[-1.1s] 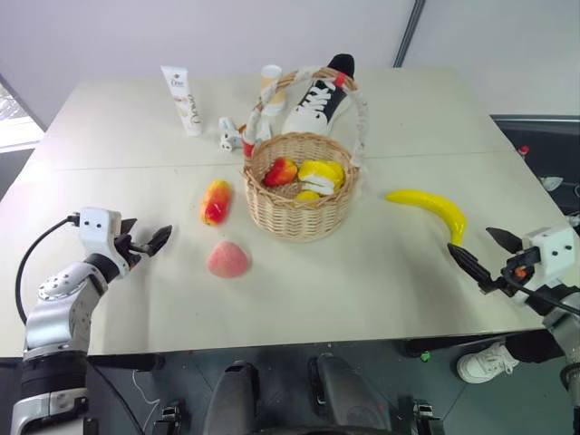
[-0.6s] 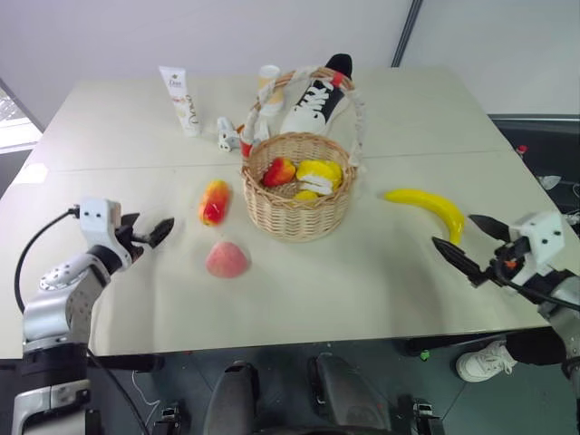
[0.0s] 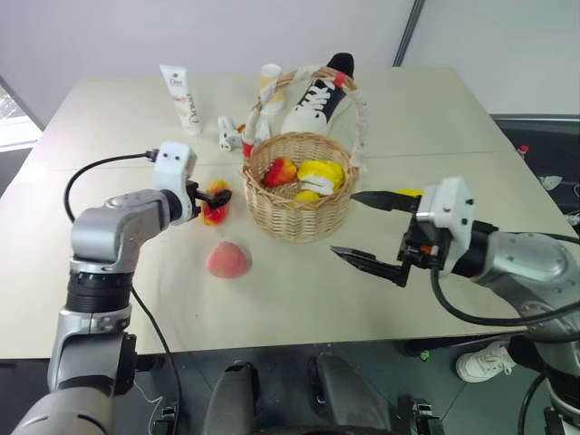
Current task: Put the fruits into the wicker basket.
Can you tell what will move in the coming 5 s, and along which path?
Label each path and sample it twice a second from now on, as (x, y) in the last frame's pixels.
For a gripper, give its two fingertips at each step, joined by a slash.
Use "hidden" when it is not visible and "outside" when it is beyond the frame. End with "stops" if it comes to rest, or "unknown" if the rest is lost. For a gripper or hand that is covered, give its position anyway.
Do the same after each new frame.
red and yellow mango: (216, 202) (217, 201) (190, 189) (301, 162) (303, 180) (295, 187) (293, 187) (296, 187) (295, 187) (290, 188) (285, 188)
pink peach: (228, 260) (228, 260) (228, 260) (228, 260) (231, 259) (235, 258) (239, 243) (270, 184) (309, 187) (312, 183) (315, 178)
left gripper: (198, 184)/(232, 192) (209, 197)/(234, 207) (179, 186)/(204, 195) (286, 157)/(311, 179) (258, 187)/(278, 219) (212, 228)/(227, 262) (232, 222)/(246, 258) (255, 162)/(278, 192) (297, 150)/(321, 189) (298, 164)/(318, 205) (298, 178)/(315, 222)
right gripper: (330, 247)/(350, 196) (312, 256)/(328, 204) (310, 256)/(327, 203) (319, 236)/(342, 190) (317, 236)/(339, 191) (314, 239)/(335, 193) (311, 243)/(330, 197) (320, 242)/(340, 197) (353, 232)/(376, 194) (390, 220)/(409, 194) (427, 209)/(441, 195)

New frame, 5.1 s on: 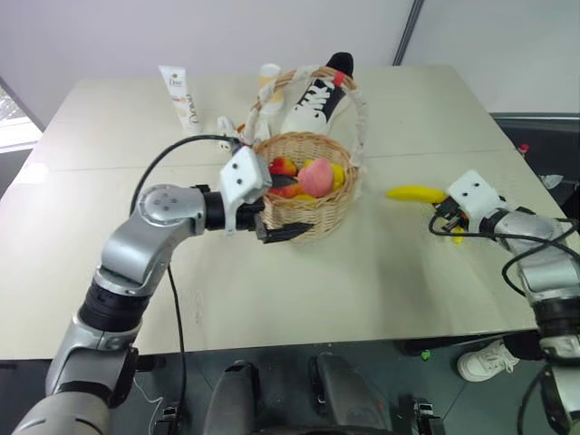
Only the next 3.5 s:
red and yellow mango: (285, 188) (285, 188) (286, 184) (281, 182) (284, 182) (348, 176) (438, 169) (450, 174)
pink peach: (315, 178) (315, 179) (315, 177) (311, 174) (315, 171) (379, 164) (465, 162) (476, 172)
yellow banana: (434, 205) (343, 174) (296, 162) (292, 162) (295, 166) (354, 168) (437, 163) (450, 169)
wicker basket: (301, 178) (301, 178) (299, 174) (295, 171) (298, 170) (363, 164) (453, 157) (465, 163)
small red and yellow fruit: (280, 171) (280, 171) (280, 170) (278, 168) (279, 166) (341, 158) (432, 150) (444, 157)
yellow and white toy fruit: (321, 179) (321, 179) (319, 178) (315, 177) (318, 175) (384, 170) (471, 165) hidden
left gripper: (298, 180)/(314, 225) (235, 169)/(258, 204) (225, 171)/(249, 205) (232, 170)/(257, 204) (239, 169)/(263, 203) (246, 170)/(270, 205) (251, 173)/(274, 206) (233, 188)/(256, 216)
right gripper: (434, 207)/(448, 195) (342, 175)/(354, 157) (293, 157)/(310, 122) (309, 144)/(335, 112) (337, 130)/(360, 118) (413, 125)/(421, 118) (510, 144)/(522, 136) (516, 188)/(541, 179)

